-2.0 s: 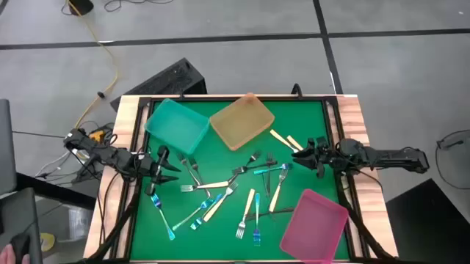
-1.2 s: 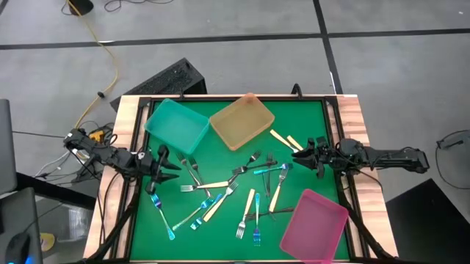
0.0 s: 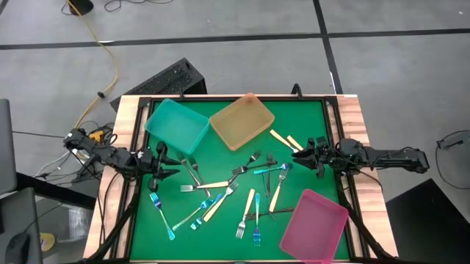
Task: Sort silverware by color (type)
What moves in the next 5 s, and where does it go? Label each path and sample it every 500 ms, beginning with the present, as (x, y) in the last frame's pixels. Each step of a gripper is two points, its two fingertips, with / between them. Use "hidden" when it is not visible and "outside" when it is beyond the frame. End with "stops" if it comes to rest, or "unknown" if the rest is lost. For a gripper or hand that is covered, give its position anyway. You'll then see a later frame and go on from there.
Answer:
robot's left gripper: (181, 165)/(180, 170) (181, 157)/(180, 162) (180, 153)/(180, 158) (180, 152)/(180, 157) (174, 145)/(174, 149) (180, 147)/(181, 153) (185, 149)/(186, 155) (186, 136)/(189, 143) (188, 136)/(191, 142) (191, 134)/(197, 146) (189, 135)/(196, 145)
robot's right gripper: (292, 160)/(291, 155) (293, 160)/(292, 155) (292, 153)/(292, 148) (292, 154)/(292, 149) (294, 142)/(295, 137) (296, 134)/(300, 126) (290, 133)/(296, 125) (289, 135)/(296, 127) (290, 138)/(296, 129) stops

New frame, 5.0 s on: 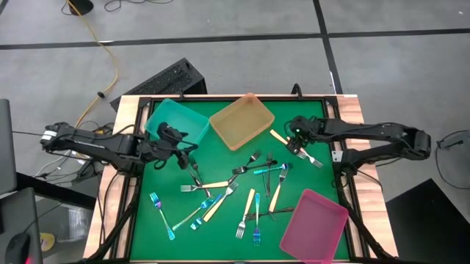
robot's right gripper: (290, 140)/(298, 132) (293, 148)/(300, 141) (295, 150)/(300, 145) (296, 148)/(298, 146) (295, 142)/(296, 141) (297, 144)/(300, 142) (299, 150)/(305, 144) (300, 150)/(306, 145) (299, 152)/(305, 147) stops

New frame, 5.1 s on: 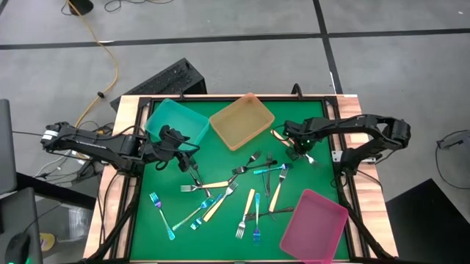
wooden-handled fork: (300, 151) (295, 139) (289, 139) (278, 166) (288, 208) (308, 219) (317, 218) (316, 222) (314, 227) stops
robot's right gripper: (299, 149)/(301, 147) (294, 140)/(296, 138) (286, 142)/(287, 140) (272, 168)/(272, 166) (287, 216)/(286, 213) (307, 222)/(309, 220) (314, 219)/(317, 218) (317, 225)/(320, 225) (314, 225)/(317, 224) (310, 227)/(313, 226) (308, 227)/(314, 226)

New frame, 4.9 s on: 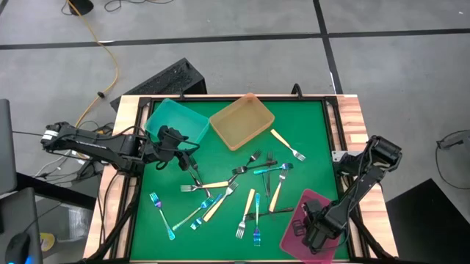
robot's right gripper: (309, 227)/(313, 226) (305, 228)/(315, 226) (304, 228)/(314, 225) (305, 228)/(314, 225) (309, 224)/(319, 221) (312, 212)/(321, 209) (281, 181)/(288, 174) (276, 175)/(276, 165) (278, 171)/(278, 161) stops

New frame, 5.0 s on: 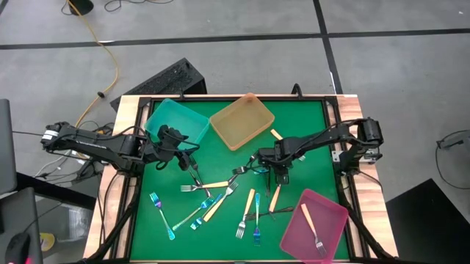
iridescent blue fork: (274, 169) (273, 167) (275, 171) (274, 161) (264, 146) (243, 133) (220, 125) (196, 117) stops
robot's right gripper: (278, 170)/(278, 164) (279, 168)/(279, 167) (283, 171)/(283, 170) (279, 163)/(279, 162) (270, 150)/(270, 149) (238, 123)/(238, 122) (207, 114)/(207, 113) (188, 115)/(189, 114) (188, 120)/(189, 119) (194, 120)/(194, 120) (194, 120)/(195, 119)

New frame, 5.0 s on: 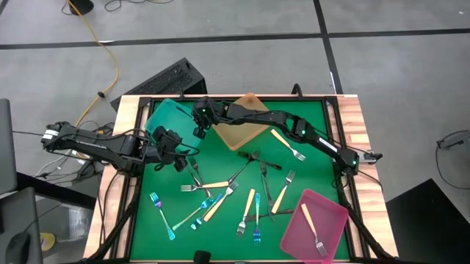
iridescent blue fork: (193, 119) (192, 119) (190, 122) (187, 127) stops
robot's left gripper: (182, 139)/(190, 149) (182, 139)/(190, 149) (182, 139)/(190, 149) (182, 139)/(190, 149) (182, 139)/(190, 149) (182, 140)/(189, 150) (194, 157)/(194, 170) (192, 164)/(189, 176) (191, 167)/(187, 179) (192, 170)/(190, 178) (192, 171)/(192, 171)
robot's right gripper: (194, 120)/(195, 119) (194, 121)/(194, 120) (193, 121)/(193, 120) (193, 121)/(193, 119) (192, 117)/(193, 115) (222, 120)/(222, 118) (244, 128)/(244, 126) (247, 137)/(247, 135) stops

